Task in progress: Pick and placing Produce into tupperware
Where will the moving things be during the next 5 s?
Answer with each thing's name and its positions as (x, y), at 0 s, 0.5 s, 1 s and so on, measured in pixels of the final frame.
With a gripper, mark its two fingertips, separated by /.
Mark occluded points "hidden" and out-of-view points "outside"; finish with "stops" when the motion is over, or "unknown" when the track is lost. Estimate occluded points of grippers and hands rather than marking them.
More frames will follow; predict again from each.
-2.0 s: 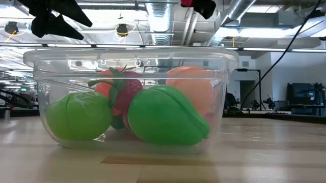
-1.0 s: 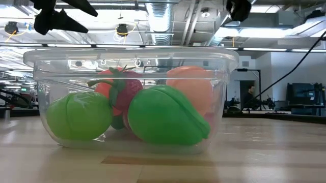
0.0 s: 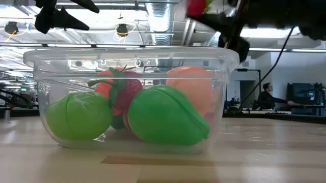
red toy strawberry: (198, 5) (171, 31) (161, 41) (163, 42) (167, 48) hidden hidden hidden hidden hidden hidden
robot's right gripper: outside/(187, 14) (150, 19)/(151, 42) (148, 30)/(150, 53) (148, 29)/(151, 54) (148, 25)/(151, 55) outside/(159, 24) (197, 62)/(202, 67) (198, 81)/(198, 82) (197, 86)/(197, 87) (189, 91)/(189, 92) (182, 103)/(183, 103)

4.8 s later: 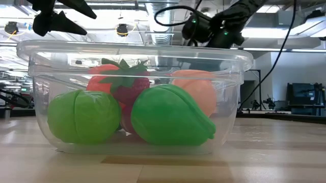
light green toy pear: hidden hidden hidden hidden hidden hidden hidden hidden (195, 39) (200, 13) hidden
robot's right gripper: (184, 100)/(184, 100) (187, 112)/(186, 111) (193, 114)/(191, 114) (195, 122)/(193, 119) (192, 120)/(191, 119) (192, 120)/(192, 119) (191, 110)/(191, 111) (186, 73)/(187, 79) (192, 41)/(191, 53) (198, 3)/(193, 26) outside

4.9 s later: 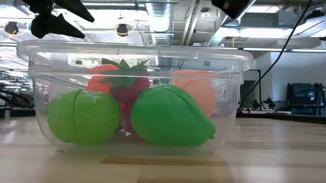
light green toy pear: hidden hidden (168, 10) (167, 22) (163, 31) (158, 38) (154, 45) (147, 72) (153, 75) stops
robot's left gripper: (86, 36)/(94, 21) (85, 37)/(93, 23) (82, 37)/(87, 22) (81, 36)/(86, 21) (81, 39)/(87, 24) (82, 43)/(88, 28) (82, 43)/(88, 28) (82, 43)/(88, 28) (82, 43)/(88, 29) (83, 42)/(89, 27) (82, 43)/(90, 27)
robot's right gripper: outside outside outside/(156, 29) (151, 9)/(162, 40) (139, 32)/(153, 58) (136, 45)/(152, 66) (135, 48)/(151, 69) (133, 50)/(153, 74) (143, 11)/(158, 44) (183, 54)/(194, 60) (210, 69)/(199, 69)

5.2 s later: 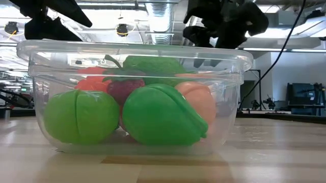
robot's right gripper: (212, 65)/(197, 66) (199, 74)/(180, 69) (188, 68)/(167, 61) (185, 91)/(164, 82) (185, 92)/(164, 83) (183, 92)/(161, 82) (187, 92)/(155, 77) (187, 115)/(155, 99) (182, 119)/(151, 103) (183, 121)/(152, 106) (179, 126)/(152, 113)

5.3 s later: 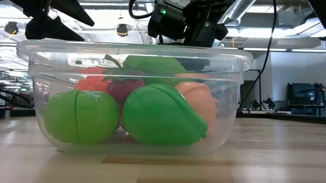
robot's right gripper: (180, 126)/(157, 115) (175, 124)/(160, 116) (176, 124)/(163, 118) (178, 124)/(167, 119) (183, 120)/(173, 117) (184, 120)/(174, 117) (184, 117)/(176, 118) (182, 114)/(175, 117) (176, 100)/(171, 107) (168, 70)/(164, 80) (159, 20)/(156, 36)

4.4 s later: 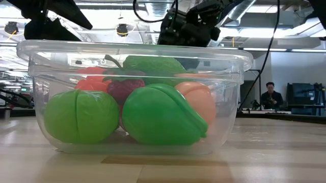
yellow toy lemon: hidden hidden hidden (154, 4) (153, 1) (131, 14) (123, 31) (128, 46) (130, 54) (130, 56) hidden
robot's left gripper: (83, 43)/(92, 28) (83, 43)/(91, 28) (80, 46)/(88, 31) (79, 43)/(85, 27) (78, 42)/(82, 24) (77, 21)/outside (75, 15)/outside (75, 16)/outside (75, 17)/outside stops
robot's right gripper: (170, 80)/(166, 89) (160, 27)/(157, 41) (154, 1)/(151, 21) outside/(146, 16) outside/(143, 8) outside/(124, 23) (105, 11)/(116, 42) (113, 40)/(126, 62) (116, 45)/(129, 66) (116, 49)/(129, 72) (111, 39)/(124, 66)

